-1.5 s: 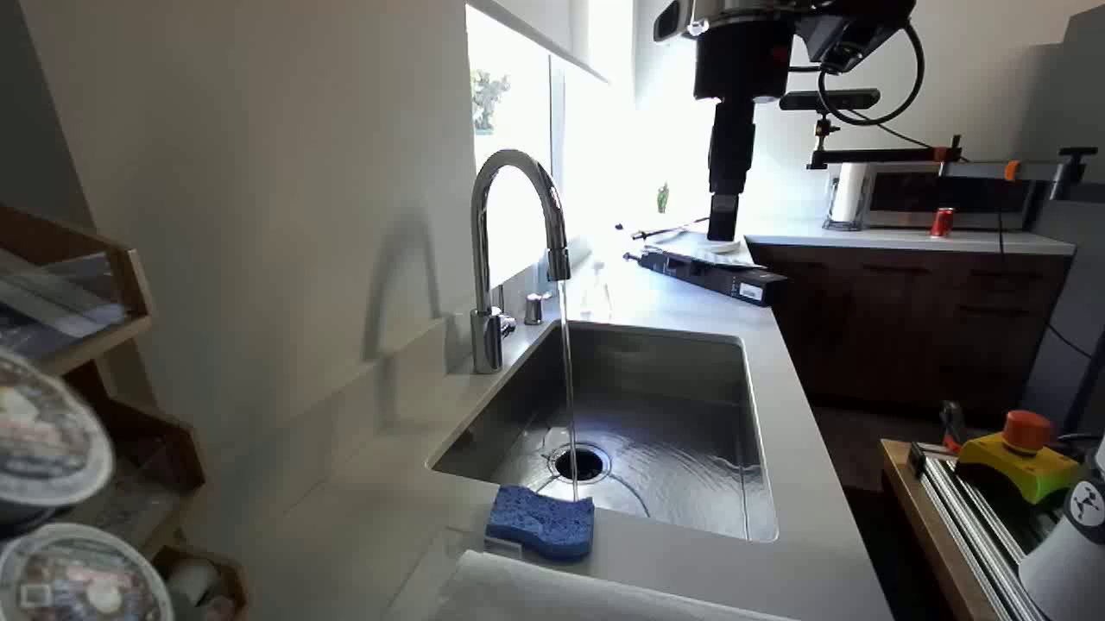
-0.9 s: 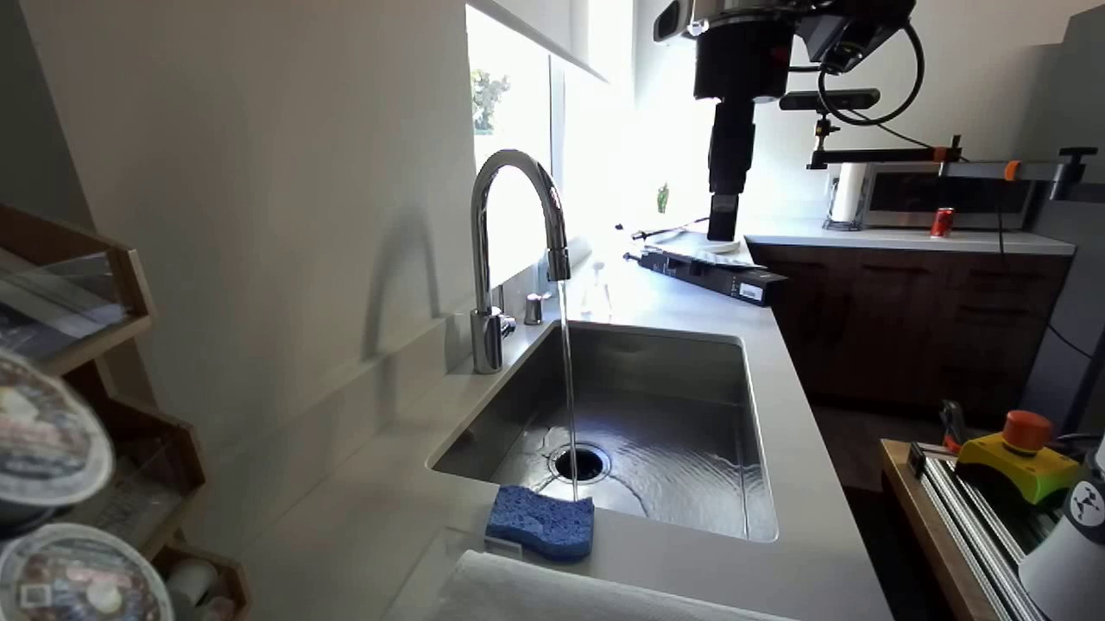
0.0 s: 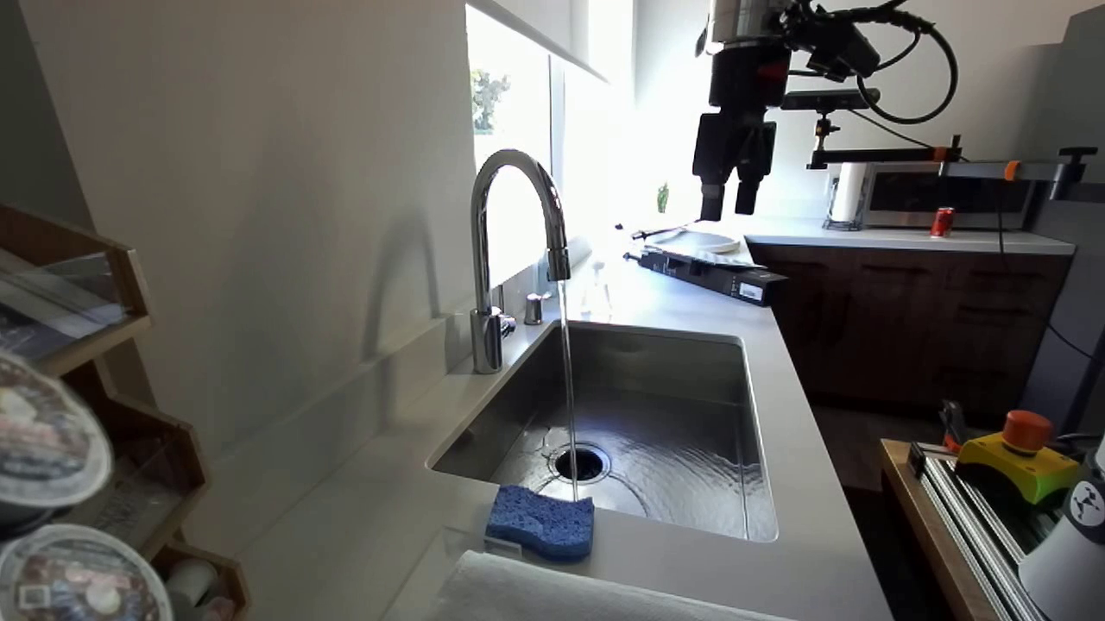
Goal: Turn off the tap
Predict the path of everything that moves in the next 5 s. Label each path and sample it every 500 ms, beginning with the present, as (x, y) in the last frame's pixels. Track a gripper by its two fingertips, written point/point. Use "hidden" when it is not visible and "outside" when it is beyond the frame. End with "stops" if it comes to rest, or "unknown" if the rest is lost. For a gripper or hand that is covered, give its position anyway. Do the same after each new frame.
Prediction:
gripper: (742, 215)/(712, 223) (727, 216)/(692, 223) (722, 218)/(685, 225) (685, 237)/(657, 246) (655, 254)/(631, 264) (647, 251)/(622, 261) (618, 262)/(592, 272) (579, 269)/(553, 276) (571, 272)/(545, 278) (549, 285)/(523, 291) (536, 286)/(510, 289)

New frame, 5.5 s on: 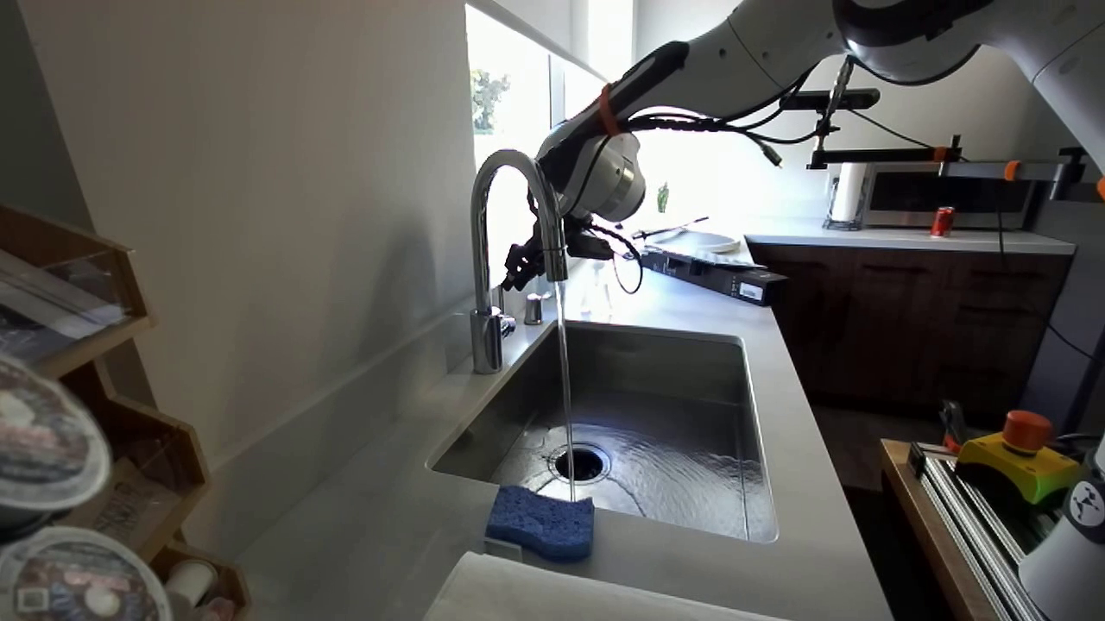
gripper: (517, 289)/(505, 289) (517, 291)/(501, 292) (509, 294)/(497, 294) (503, 294)/(500, 294) (503, 293)/(500, 293) (504, 291)/(501, 291) (505, 289)/(503, 290) (507, 289)/(505, 290) (507, 289)/(505, 290) (501, 266)/(493, 267) (522, 238)/(502, 240)

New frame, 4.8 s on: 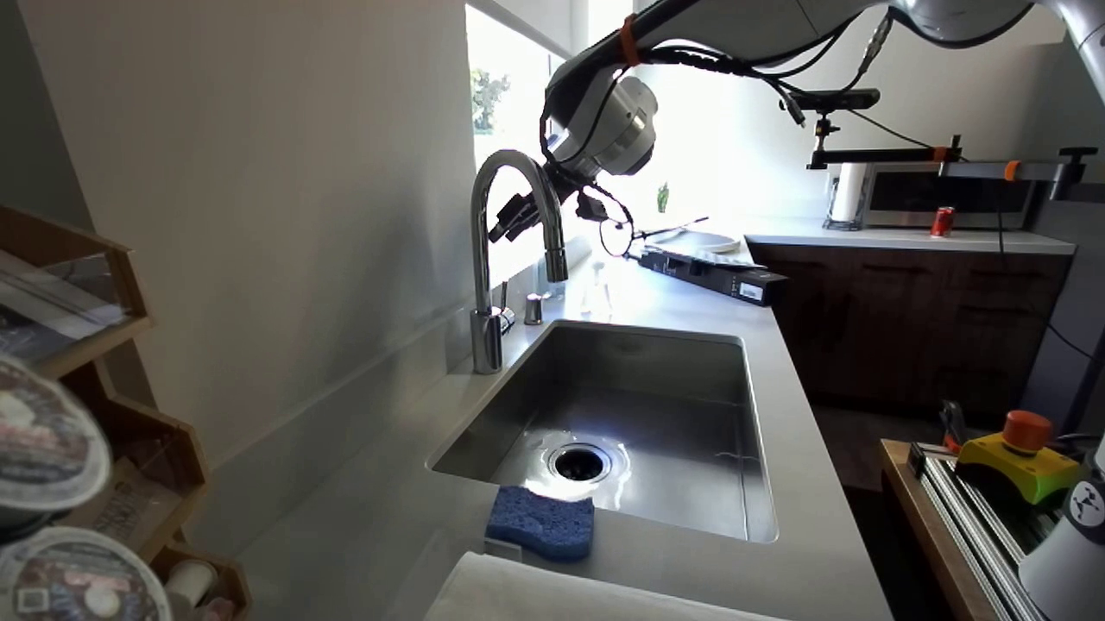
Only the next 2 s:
gripper: (507, 241)/(492, 242) (536, 244)/(517, 248) (557, 240)/(540, 246) (576, 237)/(561, 244) (591, 235)/(577, 242)

